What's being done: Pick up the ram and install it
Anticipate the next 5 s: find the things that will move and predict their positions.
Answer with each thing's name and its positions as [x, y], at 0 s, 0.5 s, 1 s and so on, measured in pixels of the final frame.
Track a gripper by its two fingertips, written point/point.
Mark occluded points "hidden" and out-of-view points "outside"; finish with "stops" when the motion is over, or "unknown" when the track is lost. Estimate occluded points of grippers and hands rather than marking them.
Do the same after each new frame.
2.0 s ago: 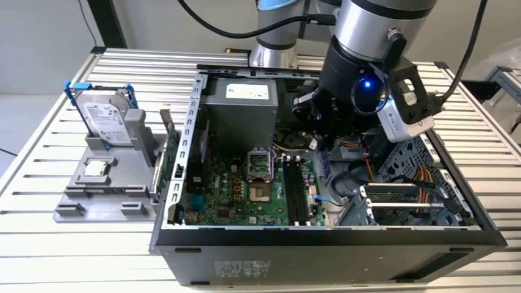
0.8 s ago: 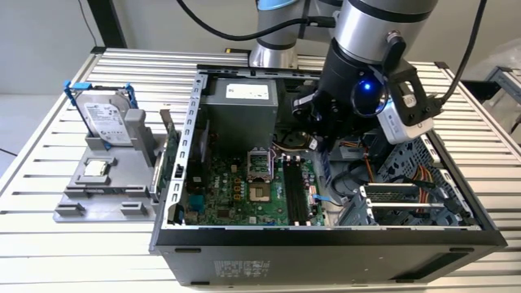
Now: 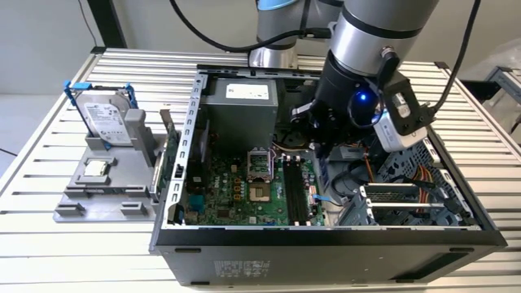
RAM stick: [324, 174] [322, 177] [320, 180] [319, 182] [317, 184] [316, 186] [315, 187] [314, 189] [313, 190] stops
gripper: [321, 154]/[321, 154] [319, 157]/[319, 157] [318, 161]/[318, 161] [317, 164]/[317, 164] [316, 166]/[316, 166] [315, 169]/[315, 169] [314, 171]/[314, 171] [313, 173]/[313, 173] [312, 175]/[312, 175] [311, 177]/[311, 177] [310, 180]/[310, 180]

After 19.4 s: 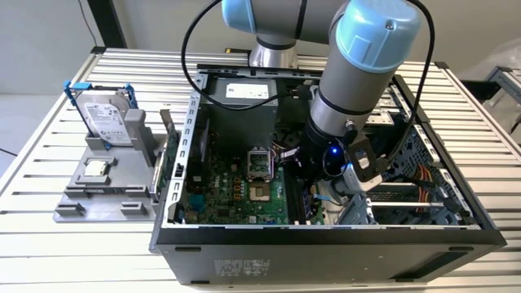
gripper: [304, 187]/[304, 187] [304, 187]/[304, 187] [328, 184]/[284, 182] [328, 184]/[284, 181] [330, 180]/[285, 177] [331, 177]/[286, 174] [307, 179]/[307, 179] stops

